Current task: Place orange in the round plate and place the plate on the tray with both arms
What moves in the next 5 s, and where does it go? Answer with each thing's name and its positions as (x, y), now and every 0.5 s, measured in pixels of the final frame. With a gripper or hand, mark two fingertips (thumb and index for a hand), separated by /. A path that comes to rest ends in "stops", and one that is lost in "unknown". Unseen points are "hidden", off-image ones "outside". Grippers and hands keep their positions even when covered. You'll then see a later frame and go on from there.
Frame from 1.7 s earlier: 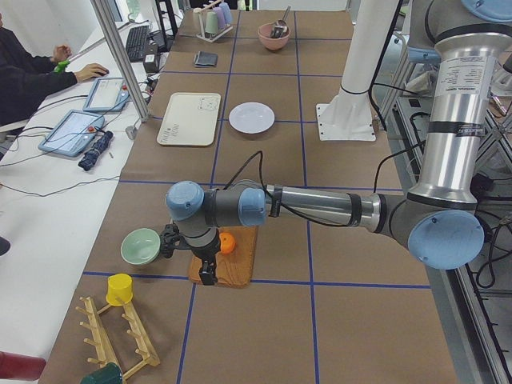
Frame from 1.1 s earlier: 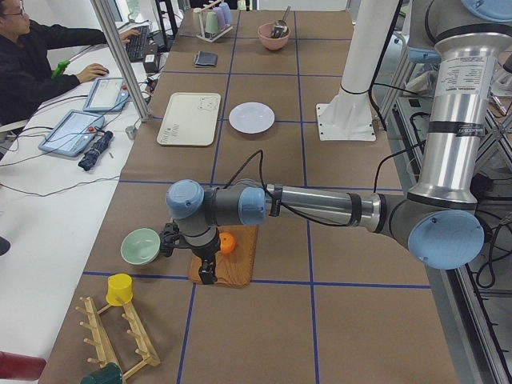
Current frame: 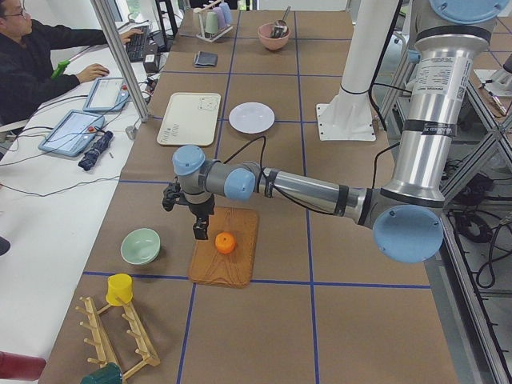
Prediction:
orange: (226, 243) (226, 243) (226, 243) (226, 243) (226, 243) (219, 212) (213, 169) (236, 127) (250, 113) (252, 117) (253, 119)
hand on the left: (130, 40)/(142, 32) (88, 40)/(97, 34) (46, 40)/(53, 37) outside outside outside outside outside outside outside outside
hand on the right: (98, 68)/(109, 70) (83, 64)/(94, 66) (69, 60)/(79, 62) (61, 65)/(69, 67) (54, 71)/(60, 72) stops
robot's left gripper: (205, 238)/(211, 216) (209, 246)/(214, 224) (215, 248)/(220, 227) (220, 253)/(224, 232) (223, 254)/(227, 234) (225, 242)/(228, 225) (213, 178)/(214, 164) (243, 128)/(241, 117) (253, 121)/(250, 111) (255, 123)/(252, 113) (252, 122)/(249, 109)

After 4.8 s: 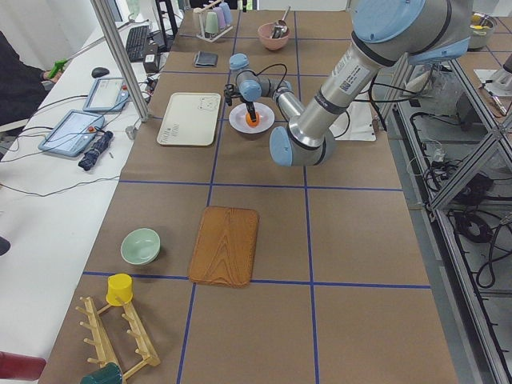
orange: (253, 119) hidden hidden hidden hidden hidden hidden hidden hidden hidden (194, 110)
white round plate: (252, 118) (252, 118) (252, 118) (252, 118) (252, 118) (252, 118) (252, 118) (252, 118) (251, 117) (231, 113) (211, 108)
robot's left gripper: (255, 122)/(251, 110) (239, 126)/(237, 111) (216, 150)/(214, 134) (209, 159)/(206, 143) (208, 161)/(205, 145) (209, 162)/(205, 146) (208, 164)/(205, 148) (208, 165)/(205, 149) (209, 167)/(205, 151) (205, 171)/(201, 155) (201, 182)/(197, 166)
robot's right gripper: (245, 12)/(245, 7) (237, 31)/(238, 27) (235, 64)/(238, 63) (240, 83)/(244, 85) (248, 96)/(252, 98) (250, 101)/(254, 102) (251, 105)/(256, 107) (252, 109)/(257, 110) (251, 110)/(255, 112) (246, 106)/(247, 107) (221, 97)/(222, 97)

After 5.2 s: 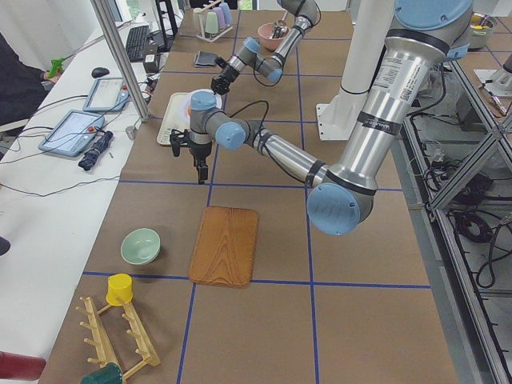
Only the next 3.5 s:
orange: (194, 110) (189, 115) stops
white round plate: (202, 106) (195, 111) stops
robot's left gripper: (201, 184)/(197, 168) (201, 186)/(196, 170) (200, 186)/(196, 169) (198, 189)/(194, 171) (198, 229)/(202, 207) (199, 263)/(206, 238) (205, 282)/(208, 254) (210, 286)/(210, 256)
robot's right gripper: (211, 99)/(212, 100) (201, 106)/(202, 107) (205, 91)/(211, 89) (217, 53)/(222, 45) (238, 27)/(238, 18) (252, 12)/(249, 5) (253, 7)/outside (254, 6)/outside

